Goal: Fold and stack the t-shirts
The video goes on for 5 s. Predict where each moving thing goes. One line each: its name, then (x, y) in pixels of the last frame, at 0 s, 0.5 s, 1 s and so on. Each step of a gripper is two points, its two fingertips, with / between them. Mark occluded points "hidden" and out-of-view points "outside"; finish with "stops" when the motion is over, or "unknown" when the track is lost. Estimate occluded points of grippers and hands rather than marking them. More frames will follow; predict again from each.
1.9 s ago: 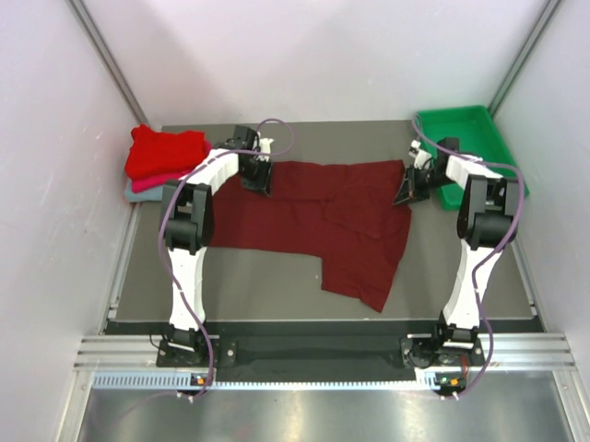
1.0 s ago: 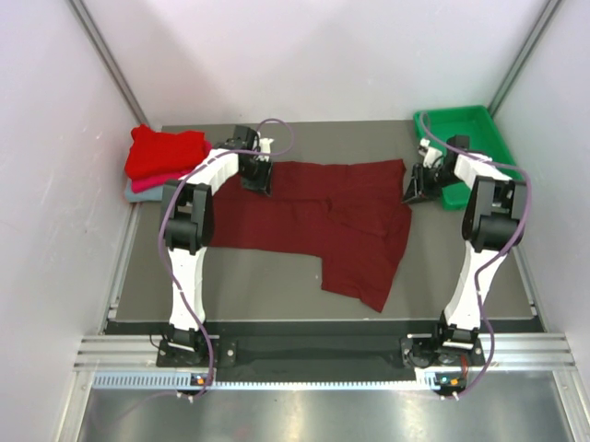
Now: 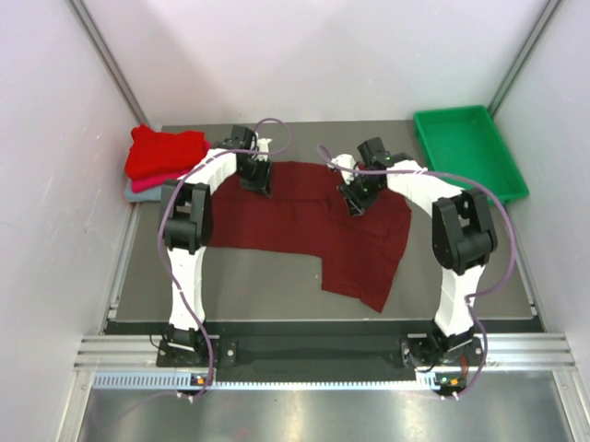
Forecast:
robot's right gripper: (351, 214)/(355, 210) (343, 222)/(346, 217) (345, 221)/(345, 221) (348, 219)/(348, 219) (348, 225)/(351, 221) (345, 229)/(347, 226) (345, 226)/(346, 224) (336, 210)/(338, 207) (324, 219)/(326, 215) (328, 215)/(331, 210) (334, 210)/(334, 210)

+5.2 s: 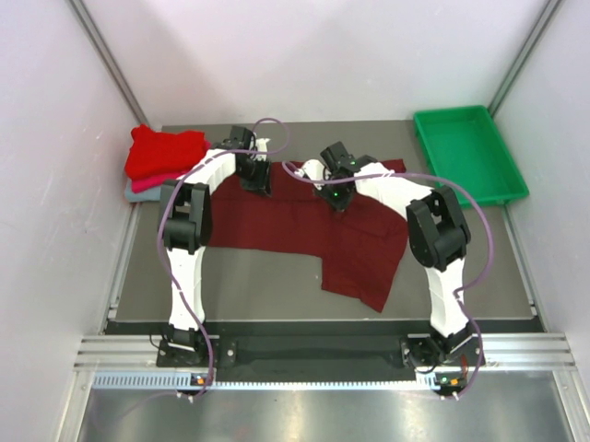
robot's left gripper: (264, 195)/(271, 196) (265, 195)/(272, 196) (265, 195)/(272, 195) (265, 195)/(272, 196) (265, 195)/(272, 196) (265, 195)/(272, 196) (265, 195)/(272, 195) (265, 195)/(272, 195) (259, 194)/(266, 194) (256, 189)/(263, 189) (257, 179)/(264, 179)
robot's right gripper: (335, 210)/(335, 210) (340, 212)/(341, 210) (339, 222)/(341, 218) (337, 219)/(340, 215) (341, 224)/(343, 219) (343, 222)/(343, 222) (345, 220)/(345, 220) (352, 226)/(356, 220) (384, 197)/(391, 195) (382, 196)/(389, 196) (386, 178)/(396, 178)

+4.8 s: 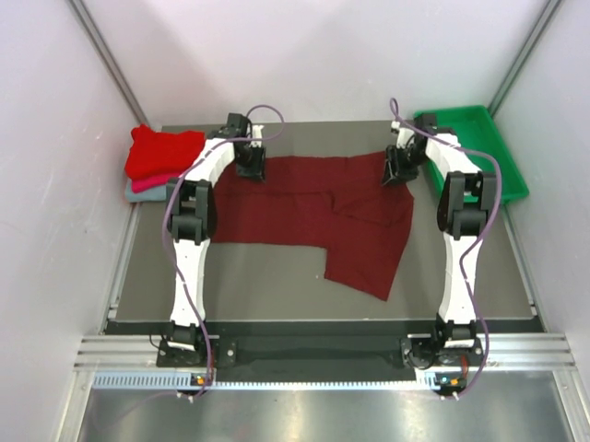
dark red t-shirt: (323, 213) (324, 200) (324, 194) (324, 193) stops
robot's left gripper: (256, 182)/(263, 182) (258, 171)/(266, 172) (259, 167)/(268, 168) (242, 155)/(257, 159) (215, 186)/(227, 191) (213, 176)/(226, 180) (215, 178)/(227, 181) (211, 182)/(223, 185) (192, 215)/(203, 214) (210, 223)/(218, 220) (214, 222)/(214, 222)
robot's right gripper: (384, 185)/(393, 185) (388, 169)/(398, 168) (388, 163)/(399, 162) (404, 153)/(423, 144) (387, 261)/(393, 247) (387, 271)/(390, 255) (384, 282)/(386, 266) (385, 264)/(385, 263) (391, 262)/(391, 262) (390, 260)/(390, 260) (397, 248)/(397, 248)

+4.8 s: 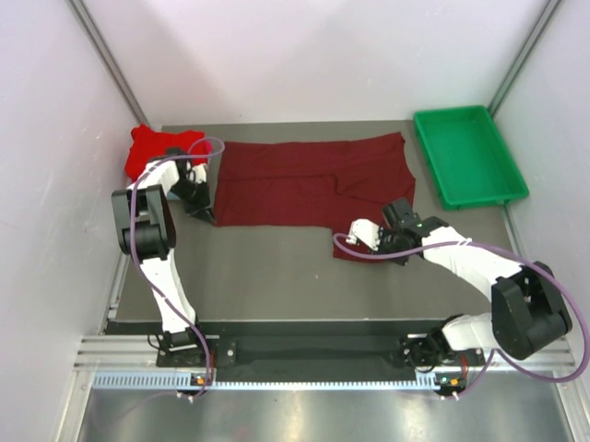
dark red t-shirt: (325, 192) (323, 185) (319, 178) (317, 174) stops
robot's left gripper: (215, 222)/(215, 222) (210, 212)/(210, 212) (210, 199)/(210, 199) (211, 181)/(211, 181) (224, 167)/(224, 167) (221, 157)/(221, 157) (219, 160)/(227, 160) (215, 169)/(222, 169) (222, 170)/(229, 170) (225, 168)/(225, 168) (217, 167)/(217, 167)
robot's right gripper: (392, 257)/(392, 257) (410, 228)/(410, 228) (408, 195)/(408, 195) (402, 160)/(402, 160) (401, 147)/(401, 147) (397, 149)/(397, 149) (394, 146)/(394, 146) (392, 145)/(392, 145) (390, 147)/(390, 147) stops

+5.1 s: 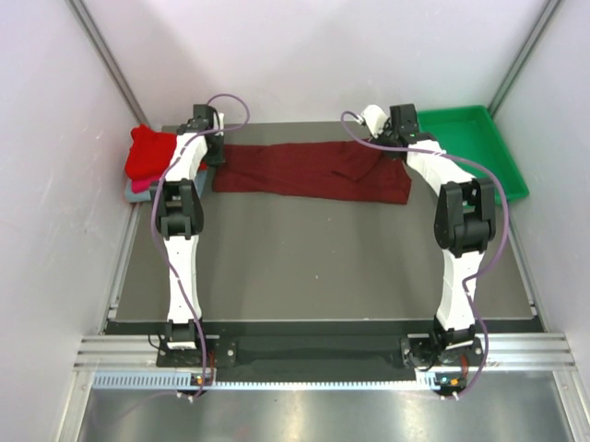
robot's left gripper: (215, 166)/(218, 167) (232, 150)/(237, 150) (249, 183)/(253, 182) (250, 186)/(253, 185) (250, 185)/(253, 185) (250, 186)/(253, 186) (248, 184)/(252, 184) (242, 169)/(246, 169) (239, 183)/(243, 183) (247, 201)/(252, 202) (236, 189)/(240, 190)
robot's right gripper: (388, 148)/(388, 148) (383, 150)/(392, 141) (358, 158)/(368, 149) (347, 179)/(356, 171) (354, 173)/(354, 173) (342, 164)/(350, 154) (357, 153)/(369, 144) (372, 183)/(384, 187) (374, 180)/(385, 187) (392, 159)/(404, 167) (399, 153)/(412, 159)

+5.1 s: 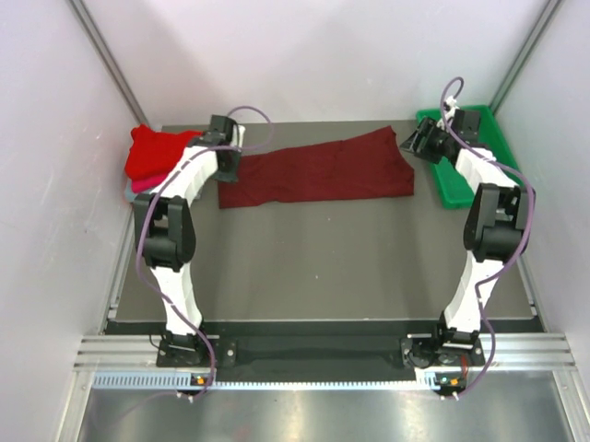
dark red t-shirt: (320, 171) (320, 171) (320, 171) (321, 175) (321, 178) (321, 182) (318, 187) (315, 187) (314, 189) (316, 195) (321, 203)
robot's left gripper: (224, 182)/(230, 183) (225, 184)/(233, 184) (223, 186)/(229, 187) (223, 191)/(223, 191) (227, 207)/(227, 207) (242, 234)/(242, 234) (232, 226)/(241, 228) (220, 214)/(228, 215) (224, 213)/(224, 213) (241, 244)/(241, 244) (261, 268)/(261, 268)
robot's right gripper: (402, 148)/(415, 155) (398, 170)/(412, 176) (395, 190)/(409, 195) (401, 193)/(403, 194) (406, 179)/(406, 179) (405, 159)/(405, 159) (402, 157)/(416, 160) (393, 164)/(406, 168) (382, 176)/(394, 180) (383, 167)/(384, 167) (370, 152)/(371, 152)

